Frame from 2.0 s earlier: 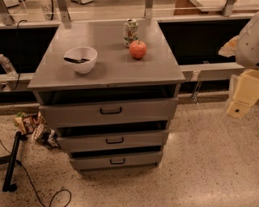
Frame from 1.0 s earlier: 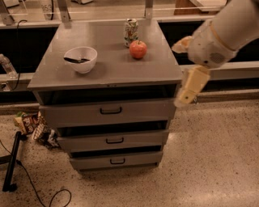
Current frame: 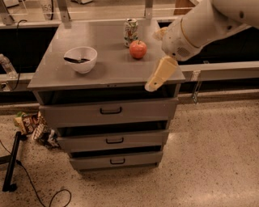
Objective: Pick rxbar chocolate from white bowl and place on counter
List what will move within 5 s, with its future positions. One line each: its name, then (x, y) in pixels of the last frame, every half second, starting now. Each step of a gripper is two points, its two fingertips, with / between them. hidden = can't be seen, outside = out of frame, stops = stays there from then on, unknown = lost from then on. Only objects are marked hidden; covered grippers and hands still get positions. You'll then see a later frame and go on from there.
robot gripper with tan fingers: (148, 89)/(153, 36) (126, 72)/(133, 28) (104, 61)/(116, 21) (97, 62)/(110, 21) (83, 65)/(96, 21) (78, 69)/(92, 26) (74, 72)/(88, 31) (69, 72)/(82, 32) (64, 71)/(76, 34) (63, 71)/(77, 35) (66, 68)/(78, 39)

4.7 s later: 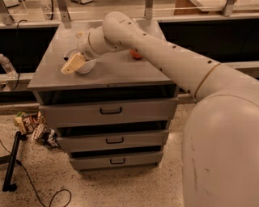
black RXBAR chocolate bar: (76, 61) (79, 59) (82, 57) (84, 56) (84, 55) (83, 53) (86, 48) (92, 43) (100, 39) (107, 39) (114, 38)
white bowl: (81, 60) (82, 58) (84, 56) (86, 55) (87, 54) (87, 54) (87, 54) (88, 54) (88, 54) (92, 55) (97, 56)
robot gripper with tan fingers: (63, 72)/(77, 36) (68, 66)/(79, 41) (73, 61)/(81, 46) (76, 57)/(81, 50) (77, 54)/(80, 49) (76, 50)/(78, 47) (80, 42)/(82, 39) (88, 34)/(90, 32) (99, 30)/(100, 27) (106, 28)/(107, 25) (113, 27)/(115, 24)

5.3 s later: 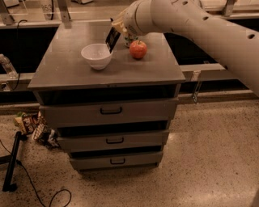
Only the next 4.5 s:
black RXBAR chocolate bar: (113, 36) (112, 30) (114, 33) (116, 40) (119, 47) (119, 53) (117, 58) (115, 61) (112, 68) (109, 74)
robot gripper with tan fingers: (112, 25)/(114, 22) (108, 18)/(109, 15) (108, 20)/(110, 18) (111, 27)/(113, 25) (115, 34)/(117, 32) (114, 41)/(116, 38) (113, 46)/(115, 42) (109, 54)/(125, 35) (111, 54)/(131, 32) (114, 55)/(136, 29)

